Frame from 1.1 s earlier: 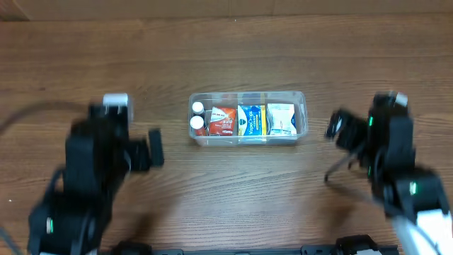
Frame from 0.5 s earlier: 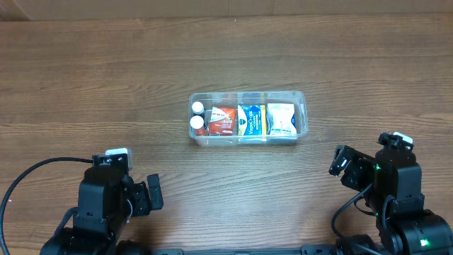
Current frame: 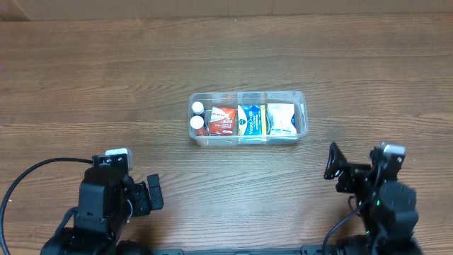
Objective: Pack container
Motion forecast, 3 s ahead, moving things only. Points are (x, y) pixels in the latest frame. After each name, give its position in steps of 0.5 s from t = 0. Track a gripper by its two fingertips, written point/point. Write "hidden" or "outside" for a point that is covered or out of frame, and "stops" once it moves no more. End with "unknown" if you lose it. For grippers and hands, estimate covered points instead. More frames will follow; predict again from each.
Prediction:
robot's left gripper: (116, 183)/(157, 178) (116, 183)/(157, 178) (116, 183)/(157, 178) (116, 184)/(157, 179) (123, 149)/(163, 152) (129, 147)/(168, 155) (129, 147)/(168, 155)
robot's right gripper: (331, 149)/(370, 151) (319, 148)/(358, 142) stops

